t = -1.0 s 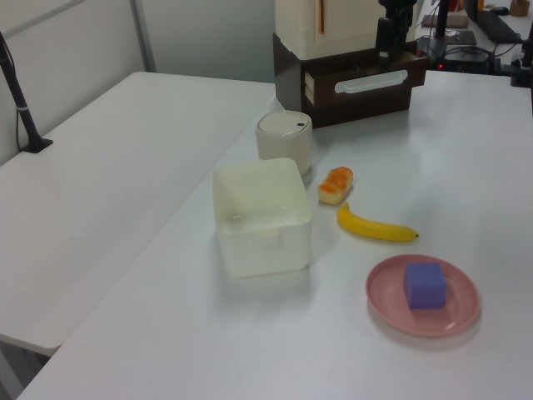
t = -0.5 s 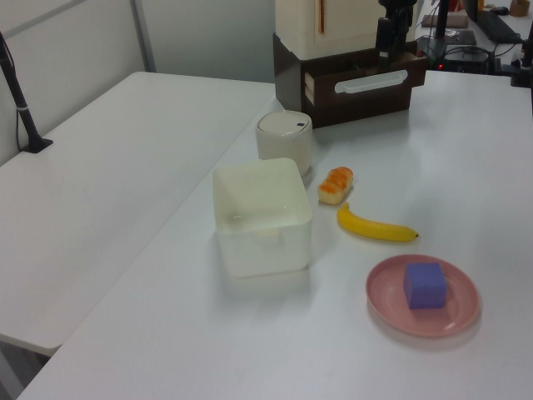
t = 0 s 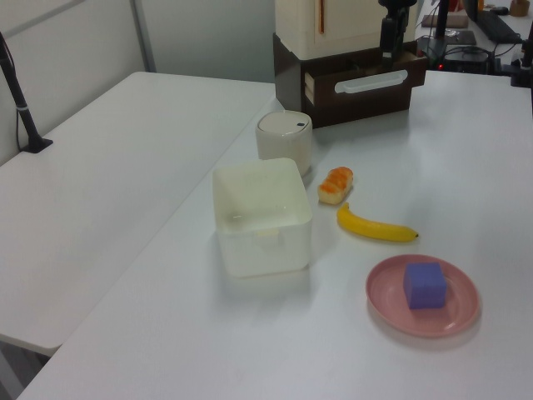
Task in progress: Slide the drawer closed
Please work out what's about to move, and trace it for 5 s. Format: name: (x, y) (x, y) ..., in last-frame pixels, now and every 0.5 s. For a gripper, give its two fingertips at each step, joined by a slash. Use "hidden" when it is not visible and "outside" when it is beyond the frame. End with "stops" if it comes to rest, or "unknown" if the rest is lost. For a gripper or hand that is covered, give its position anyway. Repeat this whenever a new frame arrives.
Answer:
dark brown drawer with white handle: (366, 77) (366, 77) (366, 77) (366, 77) (366, 77) (366, 77) (363, 74) (360, 72) (358, 69) stops
gripper: (396, 51)/(387, 67) (393, 58)/(389, 69) (391, 66)/(391, 67) (391, 79)/(391, 79) (380, 99)/(380, 99) (370, 106)/(369, 106) (371, 103)/(371, 103) (371, 98)/(371, 98) (366, 94)/(365, 94) stops

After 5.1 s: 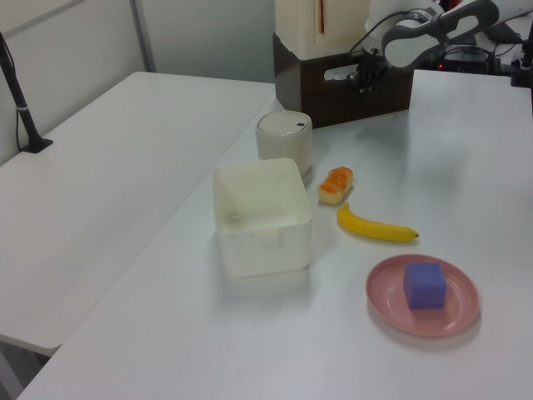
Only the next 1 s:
gripper: (361, 96)/(361, 96) (353, 99)/(352, 100) (383, 77)/(377, 85)

